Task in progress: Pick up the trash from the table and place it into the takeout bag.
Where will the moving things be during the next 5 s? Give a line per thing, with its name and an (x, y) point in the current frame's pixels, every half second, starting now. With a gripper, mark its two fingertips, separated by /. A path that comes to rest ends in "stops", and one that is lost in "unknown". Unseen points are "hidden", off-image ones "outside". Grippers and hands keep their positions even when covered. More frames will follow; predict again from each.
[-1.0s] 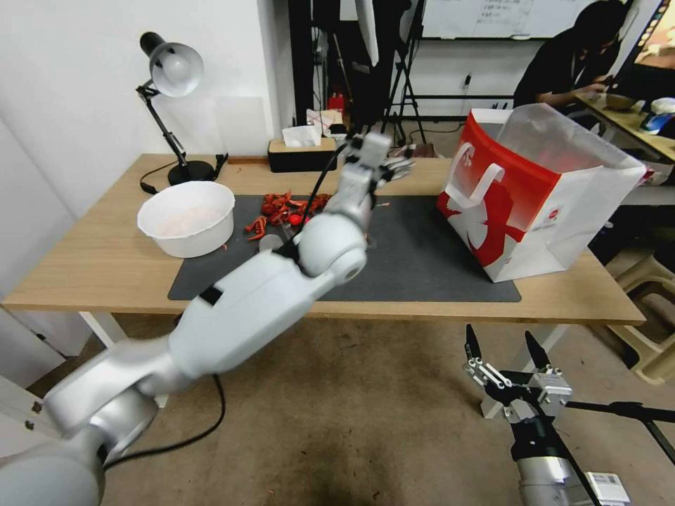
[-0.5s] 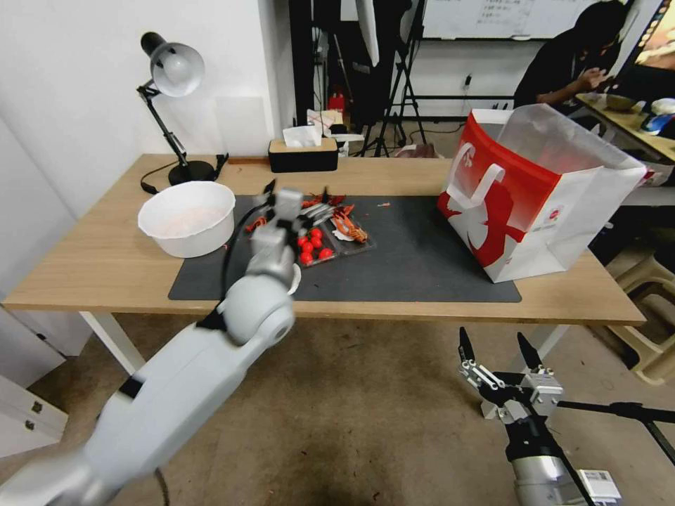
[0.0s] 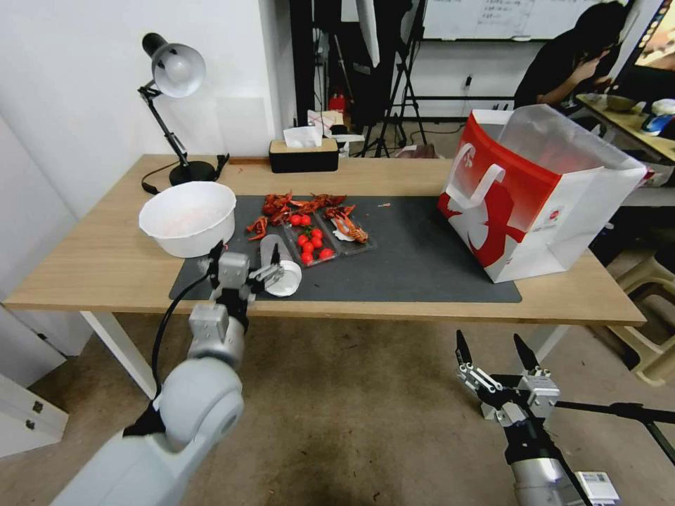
clear plastic cup with white lid: (278, 266) (278, 265) (278, 264) (277, 264) (281, 261) (290, 238) (300, 214) (309, 190) (411, 136) (526, 86) (553, 102)
robot's left gripper: (224, 243)/(276, 246) (213, 264)/(267, 263) (211, 272)/(266, 270) (235, 281)/(285, 278) (251, 268)/(296, 261) (268, 273)/(301, 268) (267, 271)/(299, 267) (271, 256)/(302, 252) (330, 174)/(360, 179) (473, 111)/(509, 121) (538, 110)/(574, 126)
robot's right gripper: (514, 335)/(459, 332) (512, 335)/(458, 332) (512, 335)/(458, 332) (515, 335)/(460, 332) (518, 340)/(463, 336) (523, 340)/(467, 336) (524, 342)/(468, 337) (525, 342)/(469, 337) (527, 341)/(469, 335) (539, 347)/(480, 338) (551, 352)/(491, 341)

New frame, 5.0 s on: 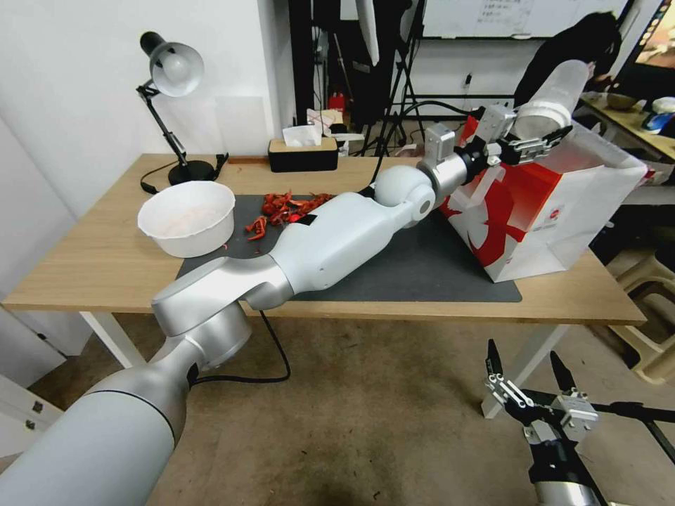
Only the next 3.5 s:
clear plastic cup with white lid: (553, 102) (548, 137) hidden hidden hidden hidden hidden hidden
robot's left gripper: (538, 110)/(574, 126) (541, 114)/(588, 142) (508, 103)/(563, 126) (342, 153)/(387, 168) (265, 197)/(312, 209) (232, 241)/(281, 249) (208, 282)/(260, 286) (191, 317)/(243, 317)
robot's right gripper: (551, 352)/(491, 341) (553, 352)/(493, 342) (547, 350)/(488, 341) (538, 345)/(480, 337) (533, 344)/(475, 338) (531, 343)/(473, 338) (532, 332)/(474, 329) (520, 330)/(465, 329)

